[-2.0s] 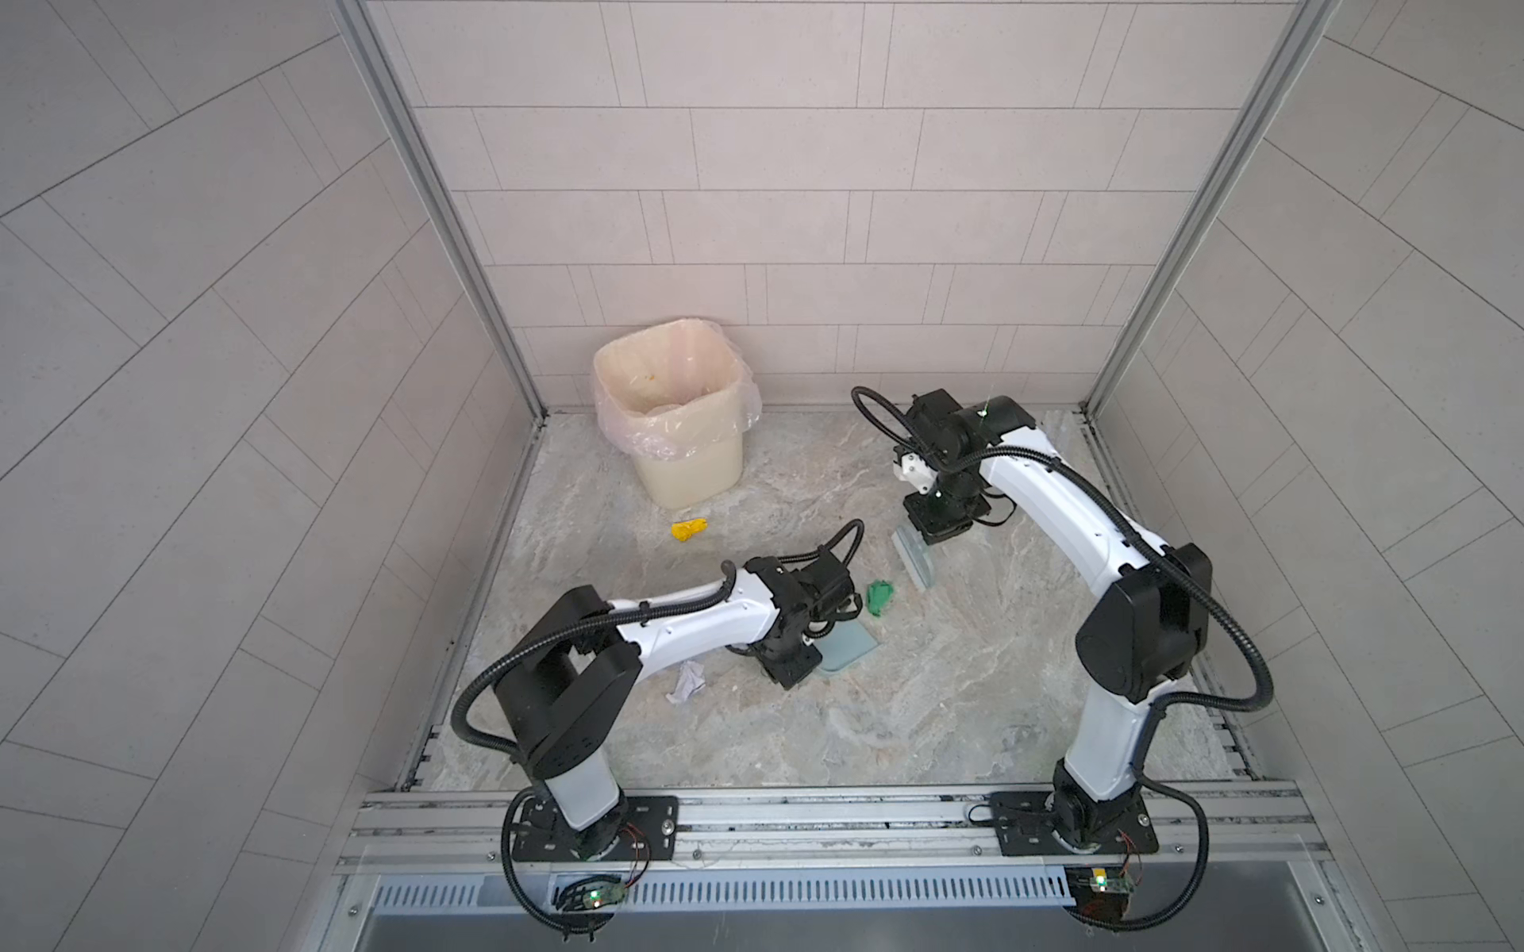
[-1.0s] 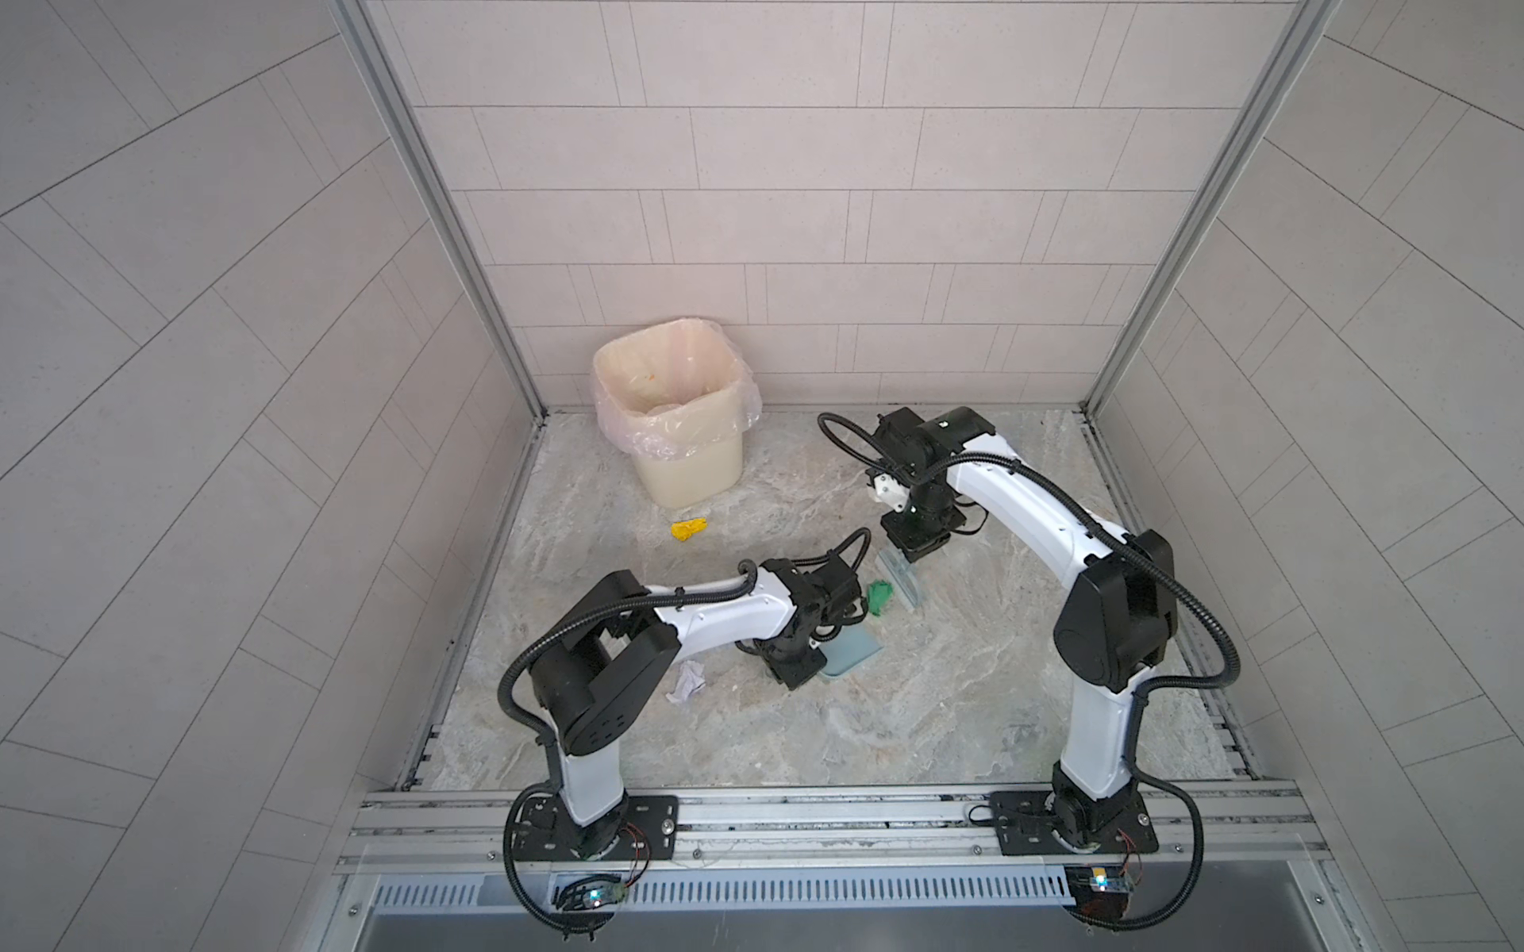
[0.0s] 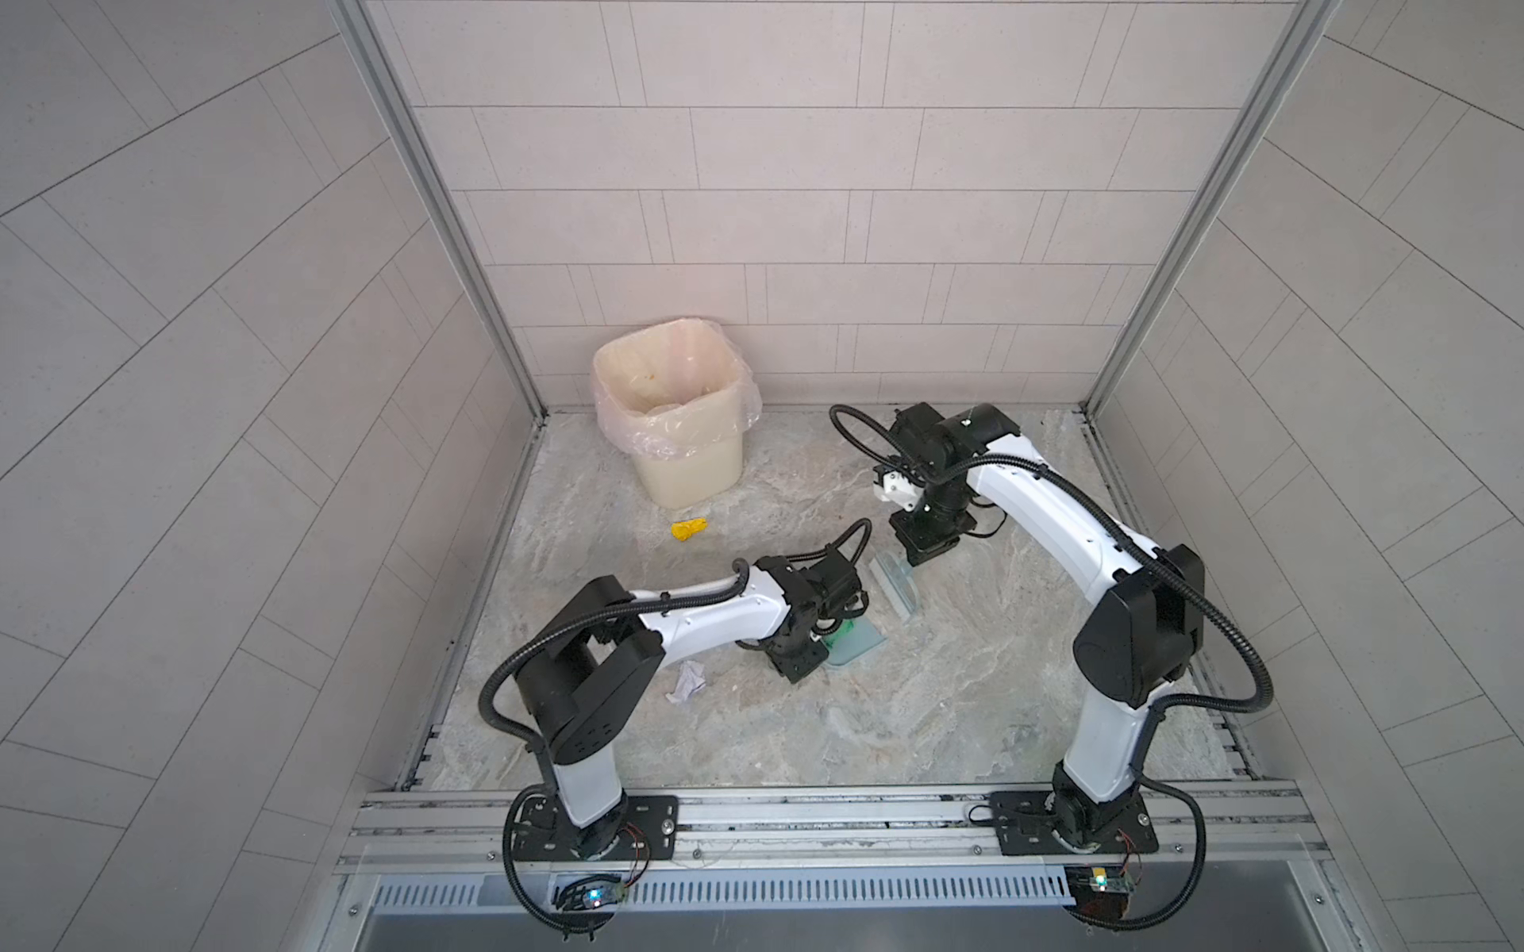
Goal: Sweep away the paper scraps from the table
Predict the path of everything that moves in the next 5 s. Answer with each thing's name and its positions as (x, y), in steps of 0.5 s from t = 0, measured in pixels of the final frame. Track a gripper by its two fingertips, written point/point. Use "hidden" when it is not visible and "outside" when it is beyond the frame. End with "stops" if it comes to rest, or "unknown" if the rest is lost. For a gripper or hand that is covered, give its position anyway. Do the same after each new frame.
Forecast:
light blue dustpan: (841, 640) (825, 577) (755, 475) (670, 388) (638, 343) (638, 347) (636, 341) (638, 334) (630, 339) (618, 409) (608, 450)
light blue hand brush: (900, 578) (920, 582) (920, 581) (919, 581) (917, 581) (915, 578) (912, 578) (910, 578) (823, 613) (728, 657) (681, 681)
left gripper: (800, 652)/(810, 662) (782, 595)/(792, 604) (720, 501)/(729, 509) (641, 421)/(653, 428) (620, 374)/(632, 379) (619, 374)/(627, 380) (615, 369)/(622, 376) (614, 363)/(621, 370) (603, 385)/(612, 390) (602, 459)/(614, 463) (597, 498)/(609, 500)
right gripper: (910, 559)/(919, 564) (933, 563)/(941, 570) (934, 562)/(942, 569) (933, 562)/(940, 569) (933, 562)/(938, 569) (933, 559)/(938, 567) (931, 559)/(936, 566) (927, 561)/(934, 569) (849, 589)/(854, 598) (755, 625)/(763, 635) (705, 647)/(714, 656)

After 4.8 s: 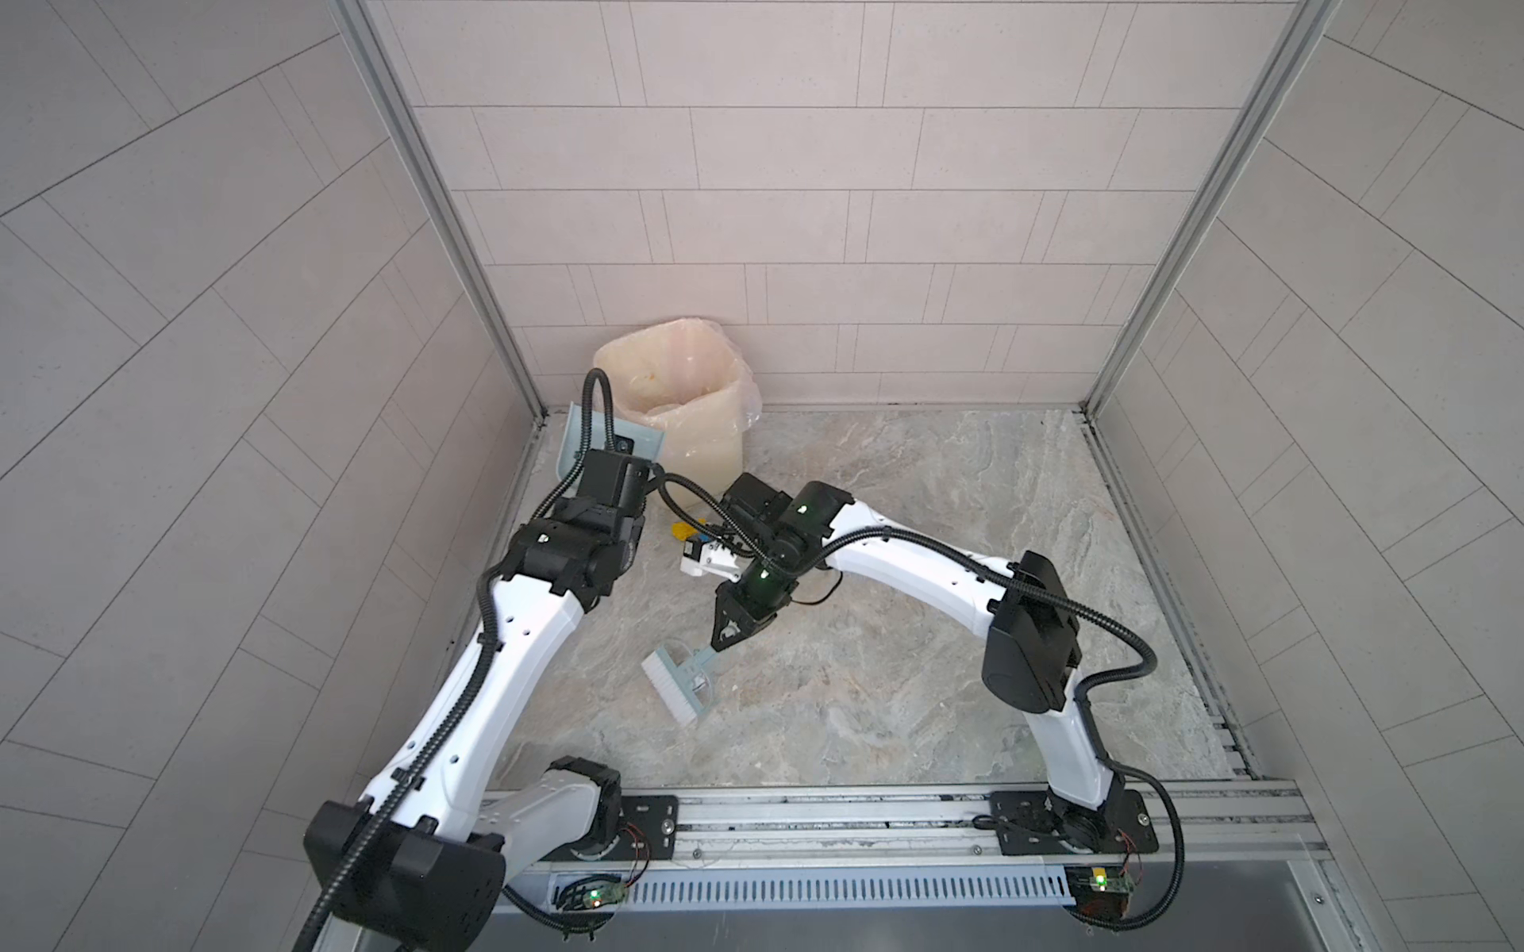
light blue dustpan: (610, 447) (605, 455) (666, 498) (728, 541) (784, 593) (818, 644) (825, 659) (826, 659) (829, 659) (827, 653) (825, 647)
light blue hand brush: (683, 678) (679, 685) (756, 652) (833, 618) (893, 582) (907, 560) (892, 567) (884, 582) stops
white paper scrap: hidden (695, 681) (759, 651) (823, 622) (863, 605) (864, 605) (864, 605) (863, 608) (857, 614) (850, 623) (842, 633)
left gripper: (598, 495)/(610, 497) (595, 502)/(607, 505) (648, 538)/(659, 542) (702, 574)/(712, 580) (749, 618)/(758, 626) (776, 661)/(786, 670) stops
right gripper: (710, 643)/(719, 652) (698, 654)/(707, 662) (776, 624)/(784, 631) (855, 594)/(861, 601) (911, 563)/(918, 570) (915, 545)/(925, 551) (899, 553)/(908, 558) (889, 566)/(899, 570) (888, 557)/(898, 562) (896, 559)/(905, 564) (904, 560)/(911, 567)

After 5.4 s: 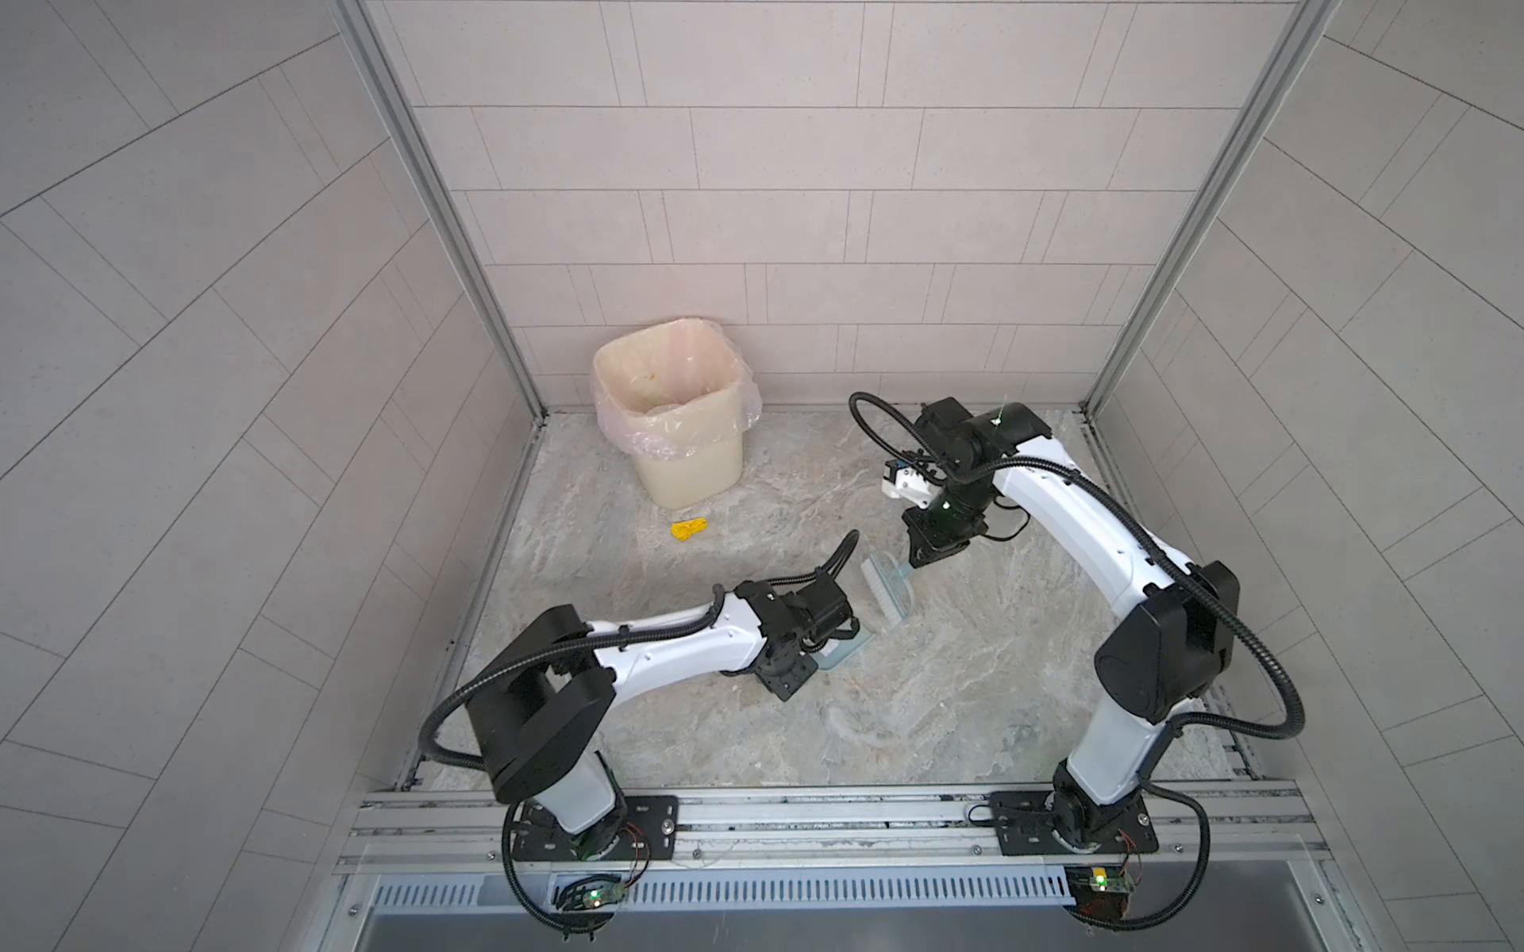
light blue dustpan: (824, 643) (756, 539) (688, 435) (647, 376) (614, 328) (629, 340) (626, 332) (617, 375) (611, 430) (621, 449) (628, 455)
light blue hand brush: (891, 583) (894, 580) (897, 577) (898, 577) (898, 578) (896, 578) (878, 577) (799, 565) (711, 550) (673, 541) (685, 538)
white paper scrap: (836, 640) (764, 541) (693, 441) hidden hidden hidden hidden hidden hidden hidden hidden
left gripper: (786, 662)/(795, 671) (722, 564)/(733, 573) (658, 467)/(670, 474) (627, 411)/(638, 418) (605, 367)/(614, 371) (608, 372)/(615, 379) (603, 371)/(611, 378) (600, 421)/(610, 426) (601, 480)/(613, 483) (608, 499)/(620, 502) (613, 505)/(625, 507)
right gripper: (910, 562)/(917, 569) (914, 560)/(920, 567) (918, 557)/(923, 564) (919, 558)/(924, 565) (919, 559)/(924, 566) (918, 559)/(922, 566) (901, 559)/(906, 566) (825, 552)/(829, 560) (740, 542)/(743, 551) (703, 535)/(705, 544) (712, 535)/(714, 542)

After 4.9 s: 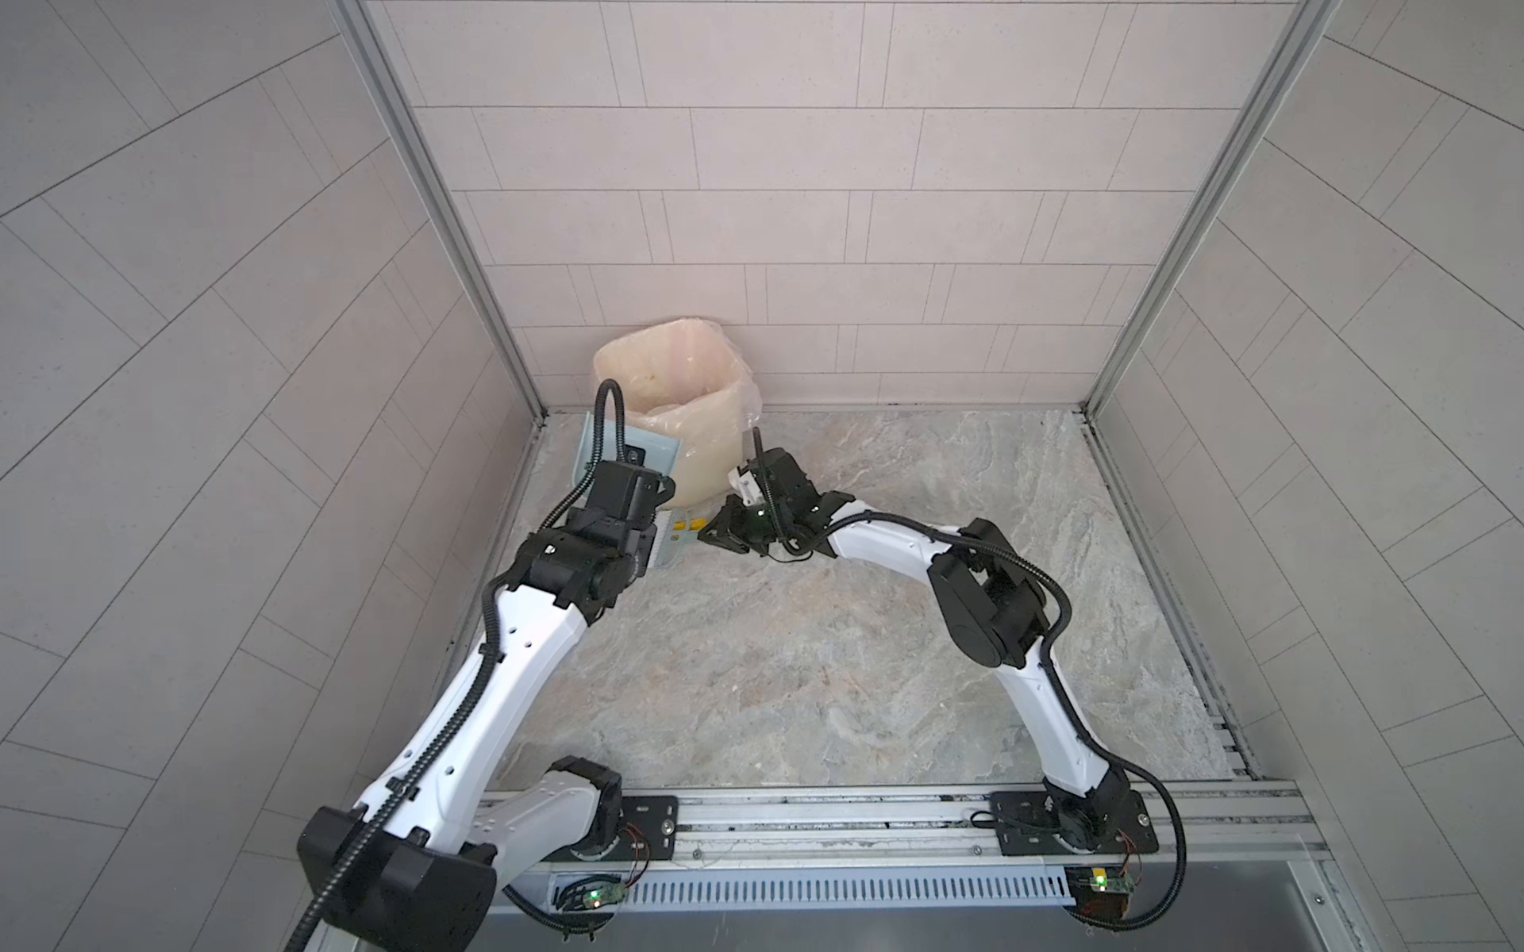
light blue dustpan: (626, 455) (637, 461) (685, 487) (747, 538) (820, 623) (840, 652) (849, 647) (856, 643) stops
light blue hand brush: (671, 535) (725, 541) (807, 528) (897, 525) (955, 565) (942, 589) (942, 581) (942, 573) (927, 586) (901, 609) (895, 618)
yellow paper scrap: (691, 526) (749, 532) (850, 575) (917, 605) (917, 605) (915, 604) (905, 602) (905, 602) (897, 608) (874, 626) (856, 639)
left gripper: (612, 505)/(624, 507) (622, 508)/(634, 510) (663, 532)/(675, 535) (714, 574)/(726, 581) (776, 641)/(786, 651) (794, 664)/(804, 673) (804, 658)/(813, 668) stops
right gripper: (698, 533)/(700, 540) (753, 536)/(755, 543) (828, 521)/(829, 530) (912, 517)/(913, 526) (958, 553)/(965, 560) (944, 574)/(954, 581) (944, 566)/(954, 572) (941, 560)/(951, 565) (926, 569)/(935, 574) (904, 585)/(913, 590) (903, 592)/(912, 599)

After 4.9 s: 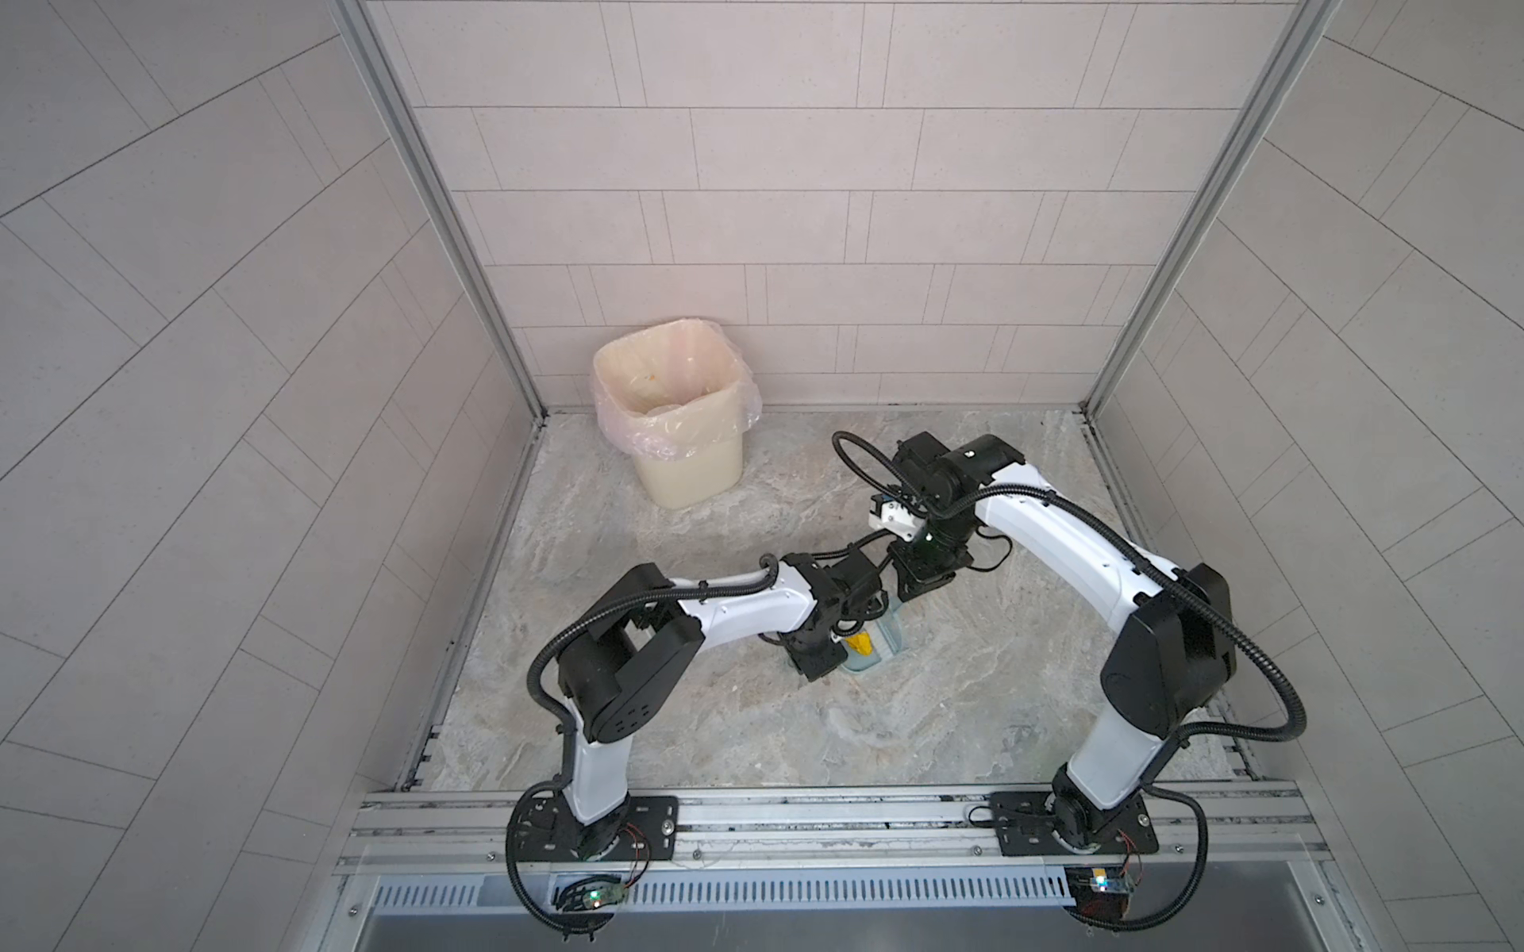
light blue dustpan: (860, 640) (853, 635) (812, 565) (733, 472) (647, 418) (621, 378) (636, 345) (640, 351) (655, 337) (671, 319) (743, 445)
light blue hand brush: (891, 621) (922, 595) (928, 592) (924, 590) (924, 590) (924, 590) (922, 590) (922, 588) (920, 586) (919, 583) (914, 544)
yellow paper scrap: (857, 640) (848, 633) (807, 567) (730, 482) (653, 430) (629, 392) hidden hidden hidden hidden hidden
left gripper: (814, 652)/(824, 662) (807, 647)/(817, 657) (767, 588)/(777, 598) (694, 503)/(704, 512) (618, 451)/(630, 458) (600, 412)/(612, 417) (621, 374)/(631, 381) (619, 378)/(627, 385) (630, 372)/(638, 379) (643, 364)/(652, 371) (714, 487)/(726, 494)
right gripper: (898, 595)/(907, 602) (938, 571)/(945, 578) (947, 571)/(952, 578) (946, 568)/(951, 575) (948, 567)/(952, 574) (948, 568)/(952, 575) (948, 566)/(952, 576) (946, 566)/(950, 576) (944, 565)/(949, 575) (943, 564)/(948, 574) (941, 533)/(943, 543)

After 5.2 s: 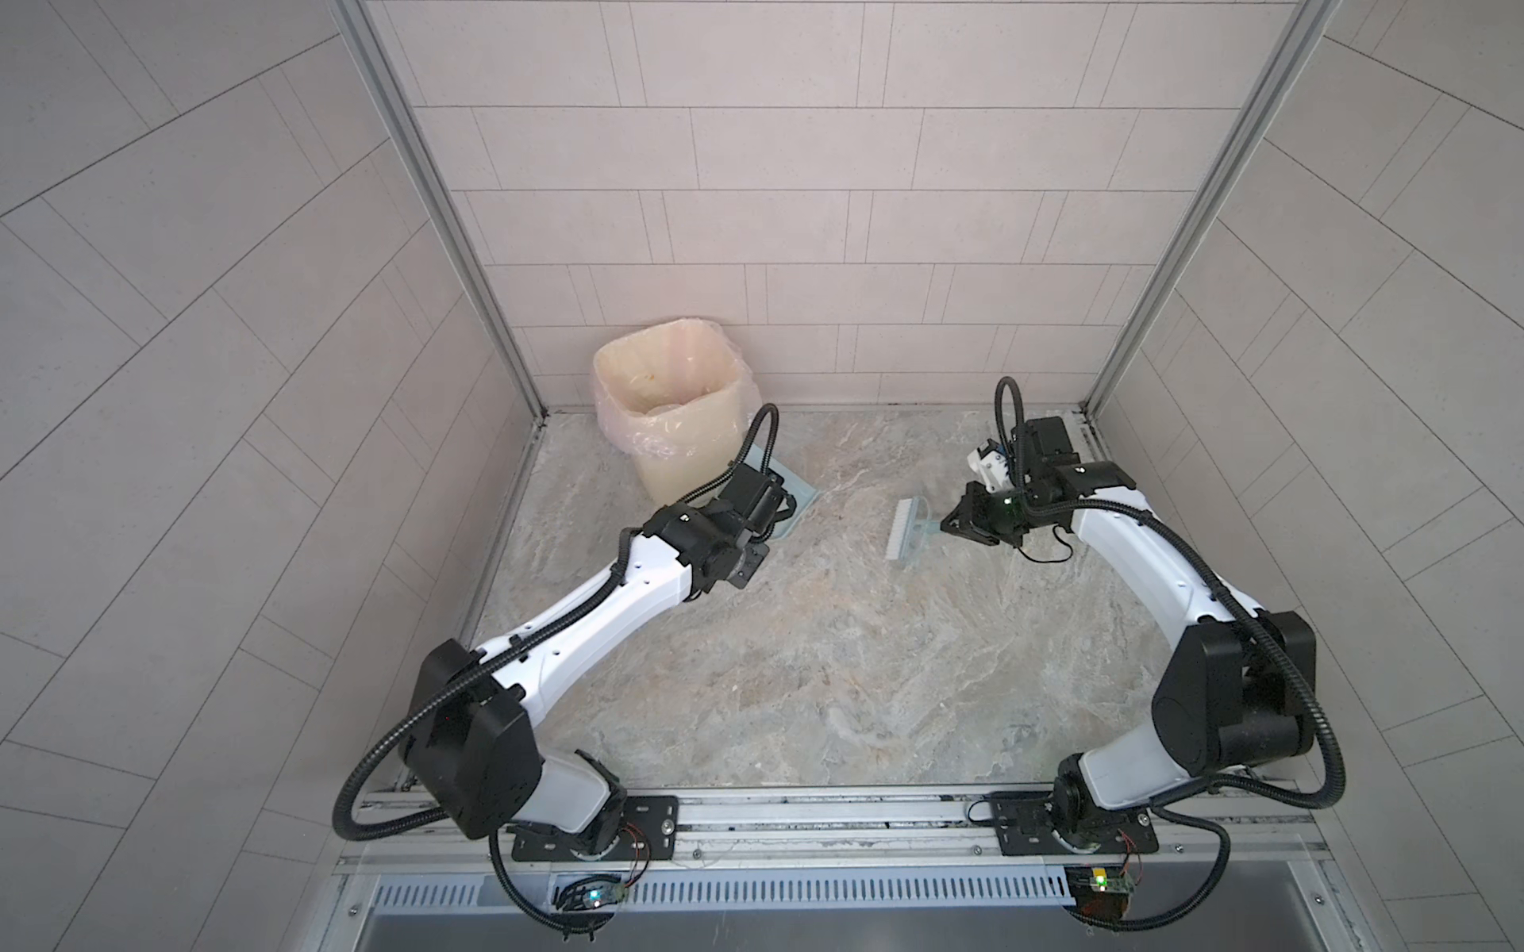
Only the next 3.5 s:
light blue dustpan: (771, 495) (793, 533) (798, 547) (798, 559) (793, 573) stops
light blue hand brush: (912, 528) (907, 533) (912, 552) stops
left gripper: (743, 535)/(755, 543) (760, 569)/(771, 576) (764, 583)/(776, 590) (767, 595)/(779, 602) (758, 605)/(779, 616) (748, 596)/(776, 608) (694, 579)/(740, 585) (612, 563)/(682, 560)
right gripper: (941, 521)/(941, 531) (929, 528)/(931, 538) (943, 552)/(941, 562) (948, 576)/(974, 602) (960, 574)/(993, 594) (966, 539)/(980, 569) (970, 531)/(1000, 560) (976, 556)/(1054, 568)

